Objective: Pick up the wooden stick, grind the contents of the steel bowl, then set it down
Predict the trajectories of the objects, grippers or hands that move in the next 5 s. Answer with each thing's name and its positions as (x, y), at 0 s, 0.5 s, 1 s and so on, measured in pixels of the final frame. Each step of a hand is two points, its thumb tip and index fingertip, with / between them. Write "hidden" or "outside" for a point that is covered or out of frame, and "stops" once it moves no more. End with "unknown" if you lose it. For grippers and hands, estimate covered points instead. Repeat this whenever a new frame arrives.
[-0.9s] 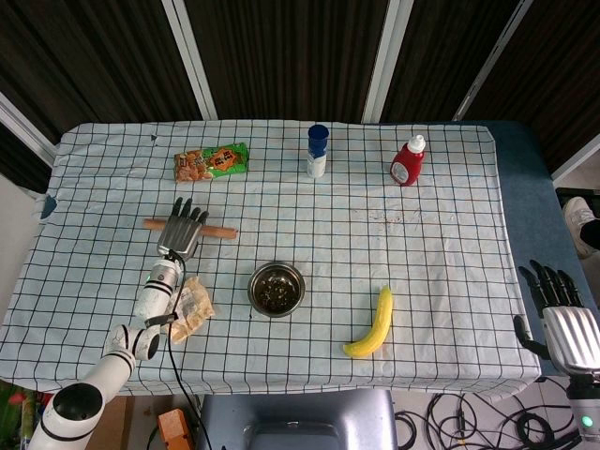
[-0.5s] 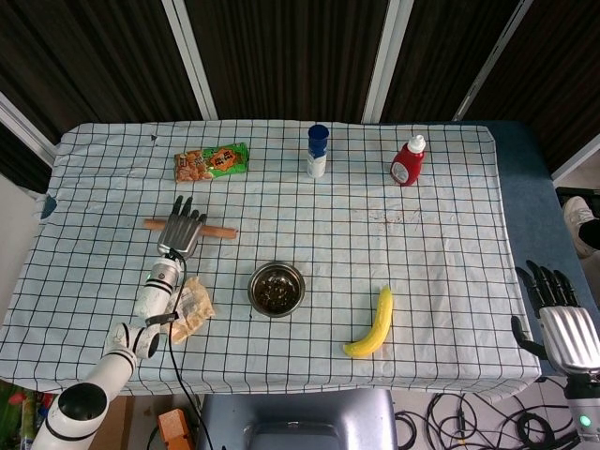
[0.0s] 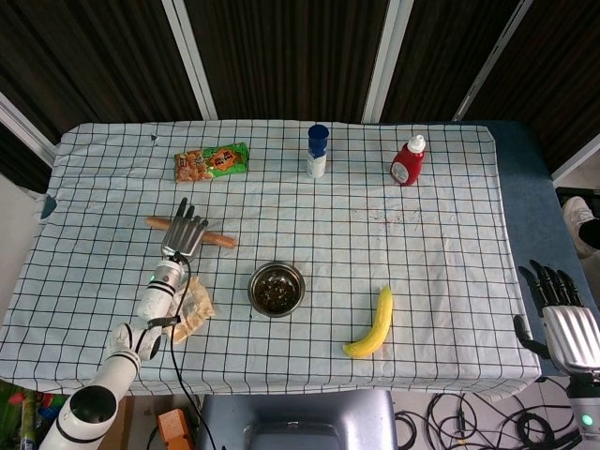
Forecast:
wooden stick: (190, 232) (196, 233) (199, 218) (179, 211) (165, 223) (140, 242) (132, 240) (135, 231) (135, 229) (134, 226) (160, 229)
left robot hand: (198, 240)/(206, 221) (202, 240)/(214, 220) (208, 220)/(207, 210) (185, 210)/(180, 199) (171, 223)/(169, 213) (151, 232)/(150, 228) (147, 224)/(147, 213) (153, 217)/(151, 208) (159, 213)/(151, 214) (153, 217)/(147, 215) (176, 224)/(170, 219)
right robot hand: (517, 316)/(520, 267) (517, 317)/(520, 267) (514, 319)/(515, 270) (511, 320)/(512, 272) (511, 321)/(511, 273) (511, 322)/(511, 274) (510, 323)/(510, 274) (515, 322)/(516, 273) (517, 321)/(519, 271) (515, 322)/(516, 272) (510, 324)/(509, 275)

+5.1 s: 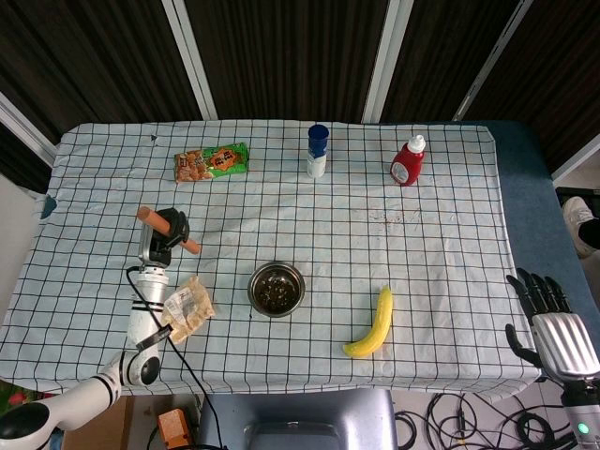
wooden stick: (169, 231) (238, 251) (260, 267) (259, 273) (262, 274) (267, 279) (269, 281) (229, 251) (184, 248) (173, 258) (184, 262)
left robot hand: (185, 226)/(178, 220) (254, 245)/(247, 241) (277, 260)/(270, 255) (278, 267)/(271, 262) (281, 267)/(274, 263) (285, 275)/(277, 269) (288, 278)/(280, 272) (250, 246)/(242, 243) (205, 258)/(204, 242) (198, 267)/(196, 250) (202, 271)/(207, 239)
right robot hand: (508, 324)/(507, 276) (511, 324)/(510, 275) (516, 323)/(516, 274) (517, 323)/(518, 273) (519, 323)/(521, 273) (521, 323)/(523, 273) (524, 323)/(527, 272) stops

